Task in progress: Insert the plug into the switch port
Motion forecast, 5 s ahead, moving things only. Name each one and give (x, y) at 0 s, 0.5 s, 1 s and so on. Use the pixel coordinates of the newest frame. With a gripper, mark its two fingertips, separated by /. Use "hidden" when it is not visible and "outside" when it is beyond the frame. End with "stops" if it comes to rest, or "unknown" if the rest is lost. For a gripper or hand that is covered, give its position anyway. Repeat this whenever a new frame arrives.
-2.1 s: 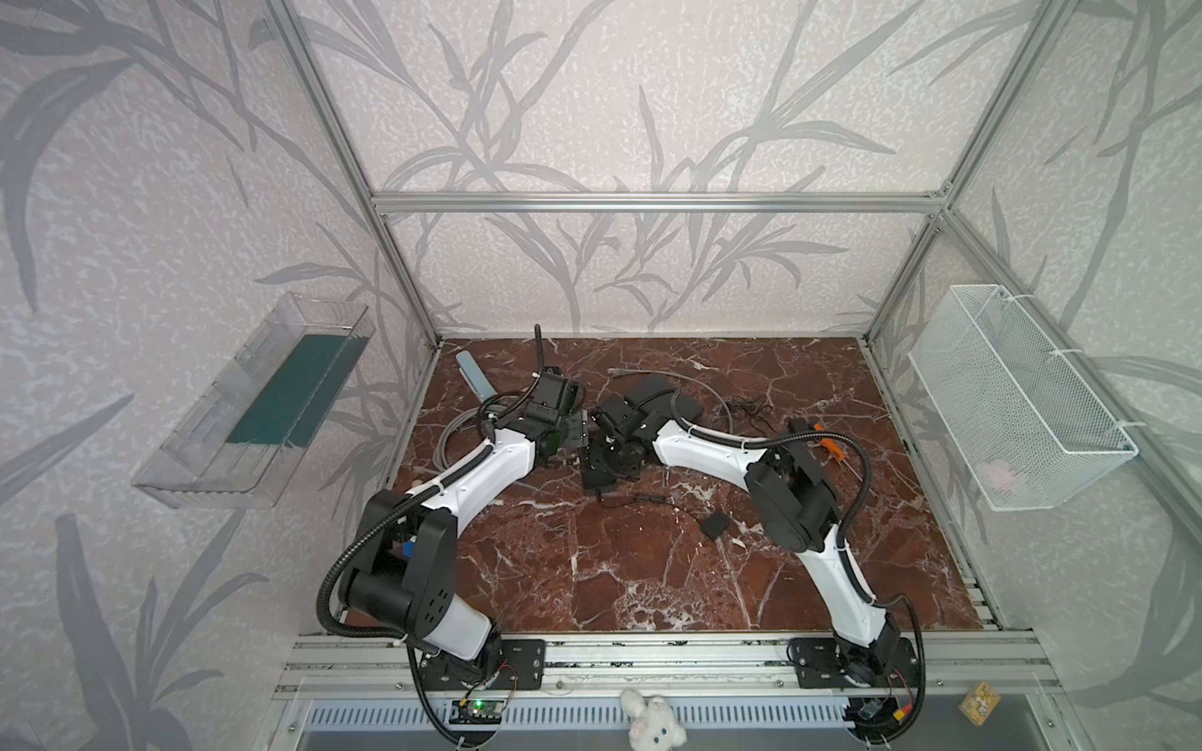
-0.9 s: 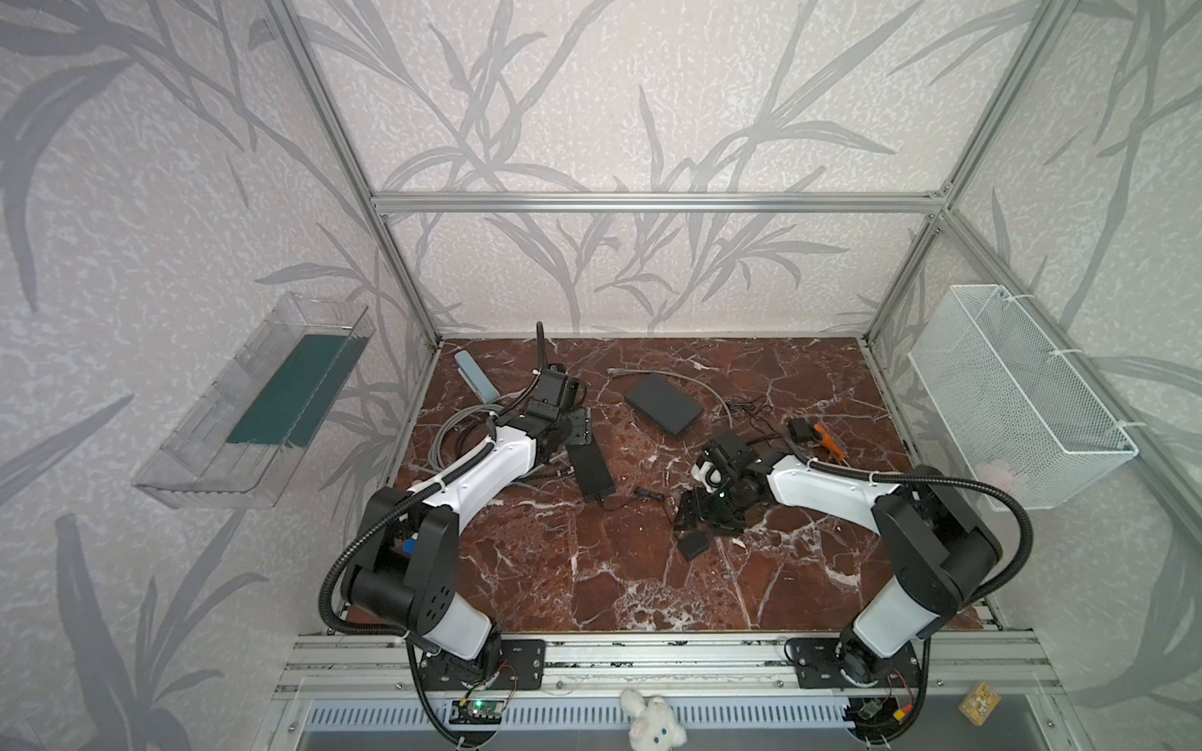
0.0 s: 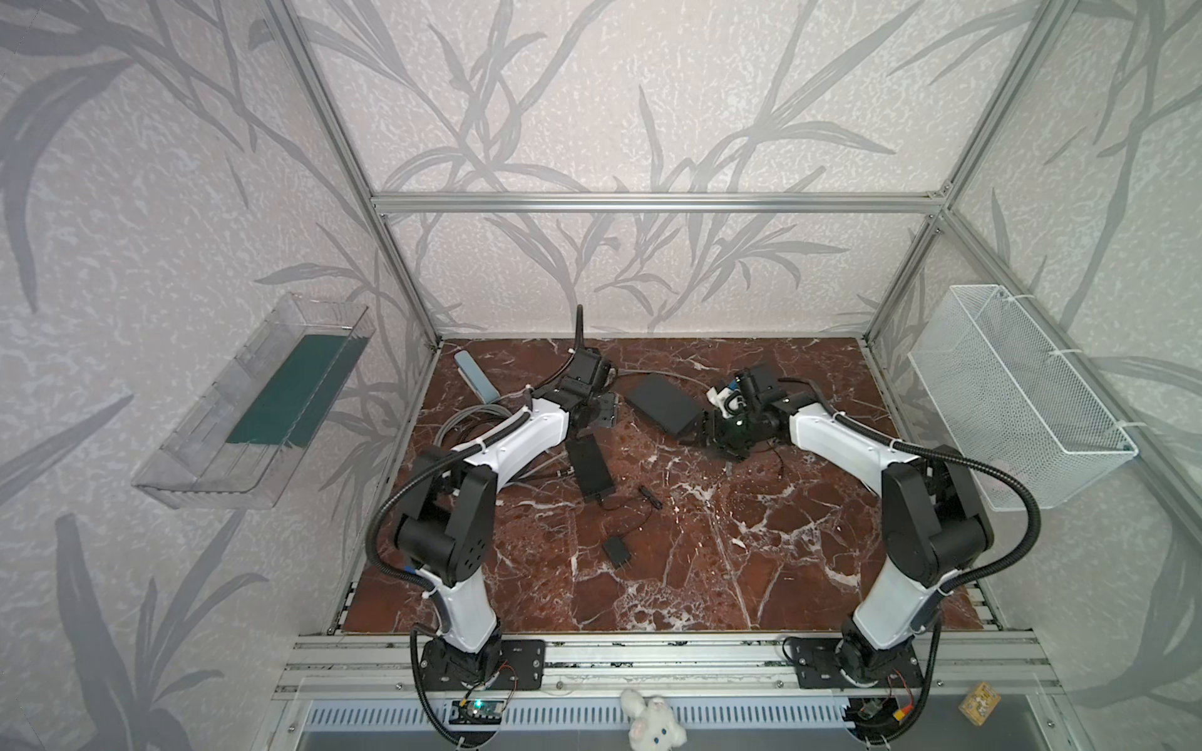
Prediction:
dark grey network switch: (663, 404) (667, 406) (669, 408) (674, 414) (692, 436) (702, 449) stops
left gripper: (601, 424)/(614, 415) (640, 406)/(654, 396) (648, 411)/(659, 397) (656, 419)/(665, 402) (666, 437)/(676, 424) (672, 449)/(682, 437) (672, 449)/(682, 437) (680, 449)/(690, 437) (699, 461)/(711, 448) (704, 481)/(717, 467) (692, 481)/(705, 466)
right gripper: (714, 452)/(701, 439) (697, 443)/(687, 432) (697, 428)/(686, 416) (702, 418)/(692, 405) (731, 422)/(723, 412) (763, 440)/(757, 432) (782, 461)/(775, 451) (773, 458)/(765, 448) (769, 461)/(761, 451) stops

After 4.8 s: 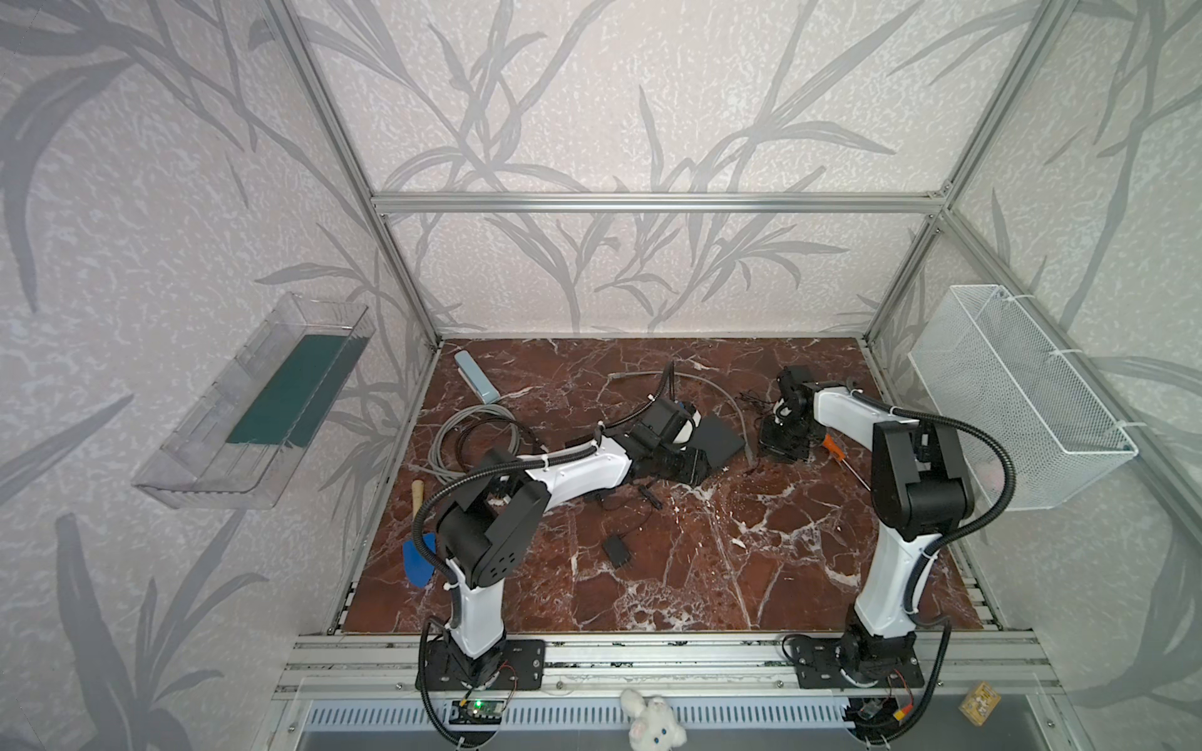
left gripper: (693, 481)/(706, 466) (691, 481)/(704, 466) (717, 492)/(731, 479) (725, 503)/(739, 489) (727, 506)/(740, 494) (725, 504)/(739, 492) (721, 499)/(735, 487) (715, 491)/(728, 480) (709, 484)/(722, 473) (703, 481)/(716, 469) (696, 479)/(709, 466)
right gripper: (768, 460)/(761, 451) (753, 454)/(748, 447) (763, 469)/(757, 460) (761, 475)/(756, 465) (761, 477)/(755, 468) (761, 480)/(755, 470) (755, 482)/(750, 472) (745, 485)/(742, 474) (735, 488)/(734, 476) (724, 486)/(725, 475) (713, 483)/(716, 472)

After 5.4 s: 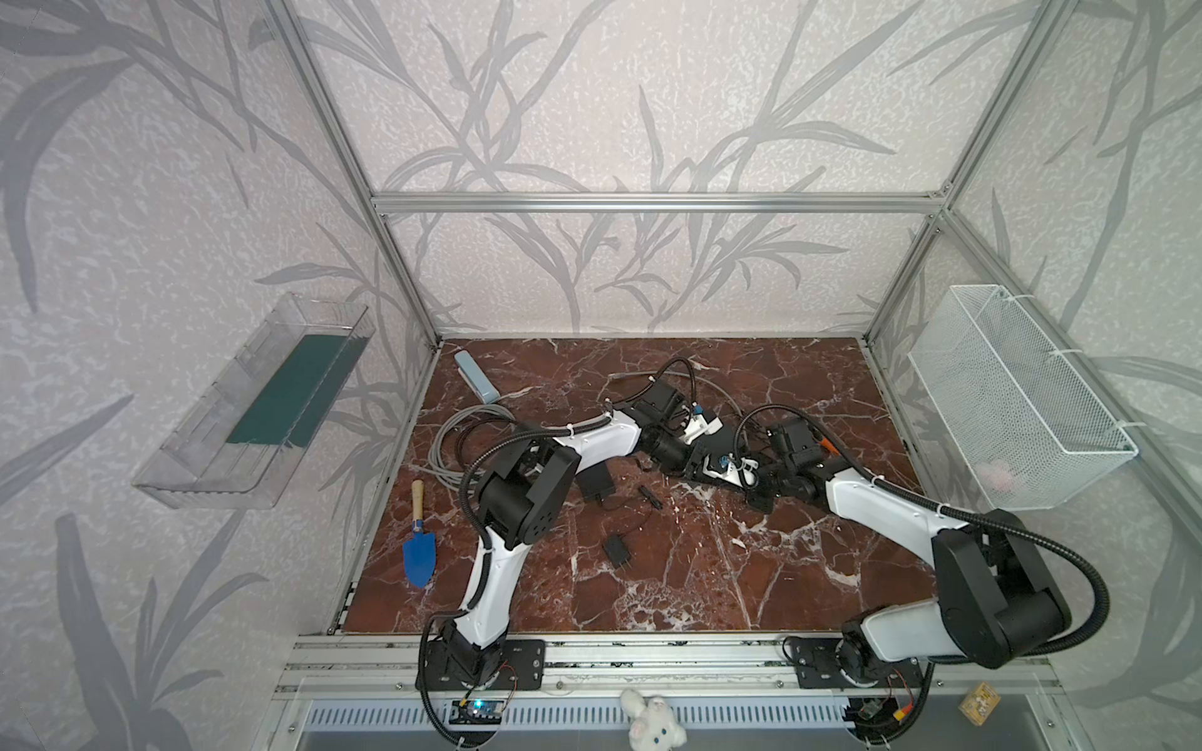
left gripper: (691, 477)/(704, 464) (682, 458)/(694, 446) (684, 437)/(695, 425) (690, 431)/(701, 419) (693, 437)/(706, 425) (697, 443)/(710, 431) stops
right gripper: (704, 481)/(708, 469) (719, 483)/(719, 472) (744, 479)/(739, 469) (755, 472)/(748, 463) (753, 468)/(745, 459) (750, 464)/(743, 454) (748, 461)/(741, 452) (747, 461)/(740, 451) stops

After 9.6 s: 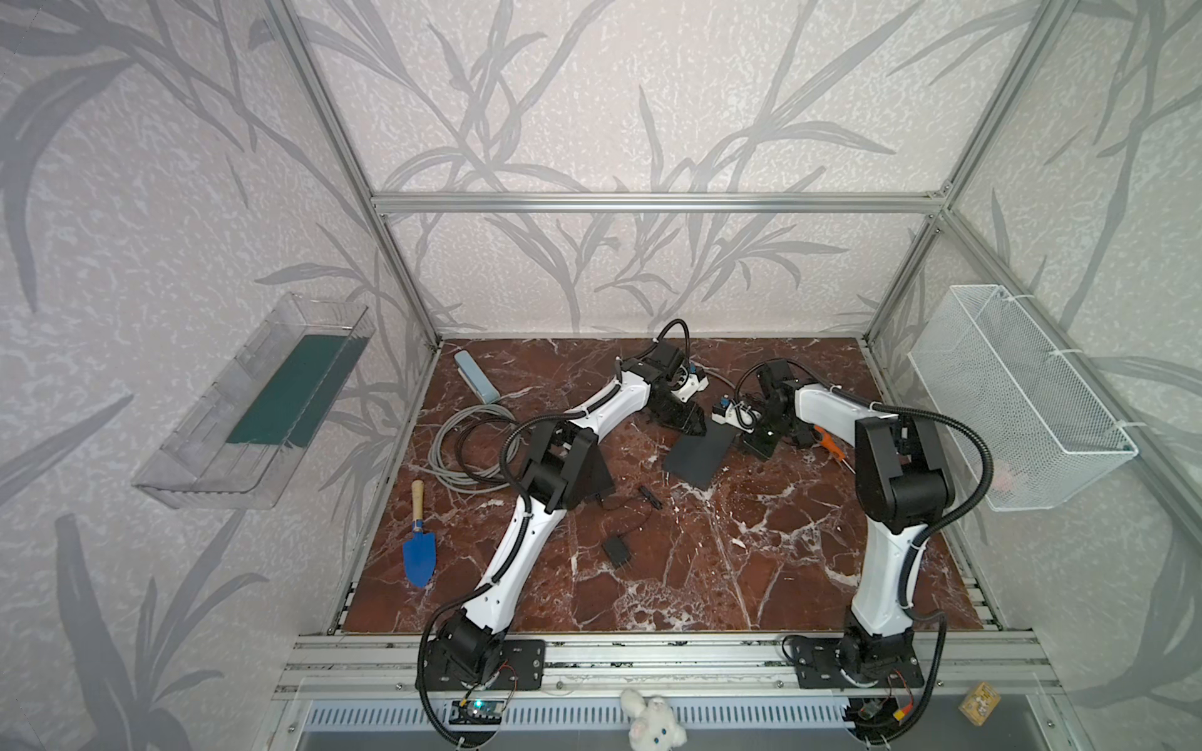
dark grey network switch: (701, 452) (701, 452) (701, 452) (701, 452) (701, 452) (701, 452) (712, 458) (738, 468) (751, 471) stops
left gripper: (693, 436)/(706, 426) (693, 437)/(706, 428) (693, 437)/(706, 428) (692, 439)/(705, 430) (688, 445)/(701, 435) (684, 452)/(697, 441) (698, 465)/(711, 453) (719, 478)/(730, 465) (717, 449)/(726, 438) (714, 440)/(722, 430) (712, 431)/(719, 421)
right gripper: (744, 451)/(738, 441) (742, 449)/(736, 439) (742, 449)/(736, 439) (736, 446)/(730, 436) (742, 440)/(736, 432) (753, 434)/(746, 426) (746, 426)/(738, 419) (739, 422)/(731, 415) (742, 440)/(734, 432) (741, 452)/(732, 440) (740, 464)/(730, 449)

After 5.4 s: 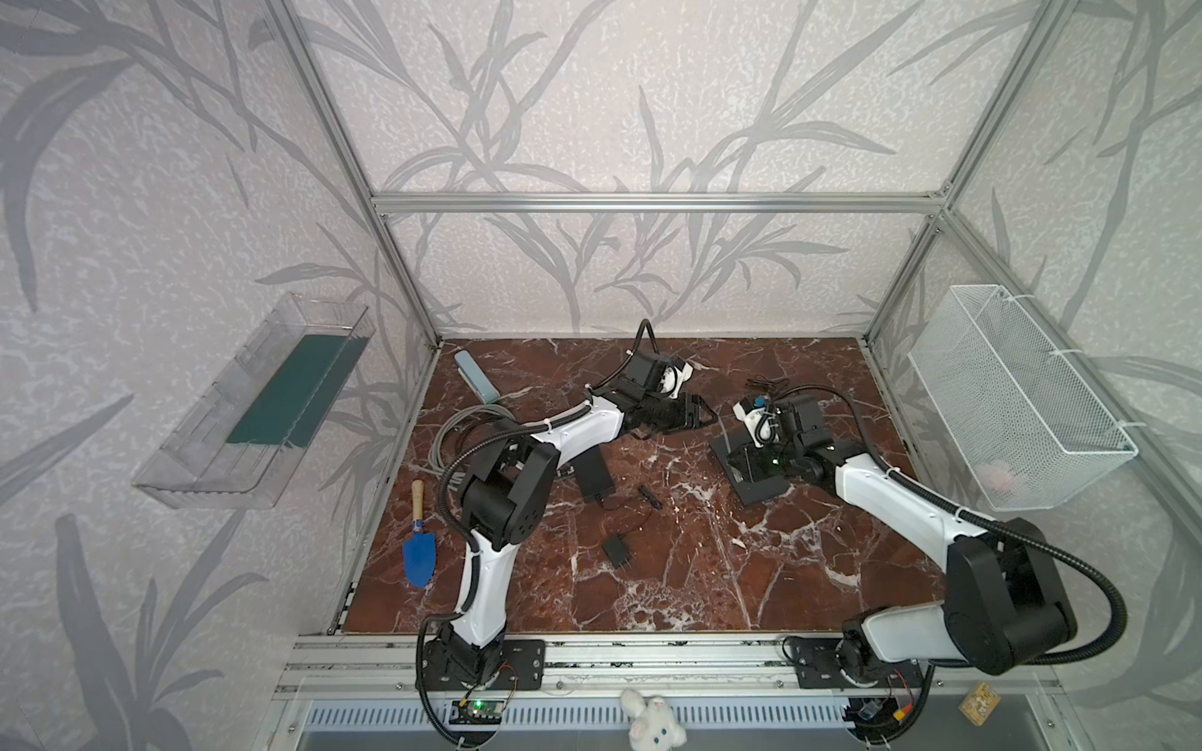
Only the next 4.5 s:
left gripper: (710, 424)/(716, 415) (718, 436)/(724, 427) (721, 425)/(725, 417) (721, 405)/(722, 398) (724, 402)/(724, 394) (704, 406)/(707, 399) stops
right gripper: (740, 473)/(729, 456) (740, 472)/(729, 455) (741, 472)/(730, 454) (745, 483)/(736, 466) (753, 471)/(746, 453) (750, 461)/(740, 443) (728, 463)/(719, 446) (721, 462)/(711, 446) (720, 462)/(711, 445) (719, 453)/(710, 435)

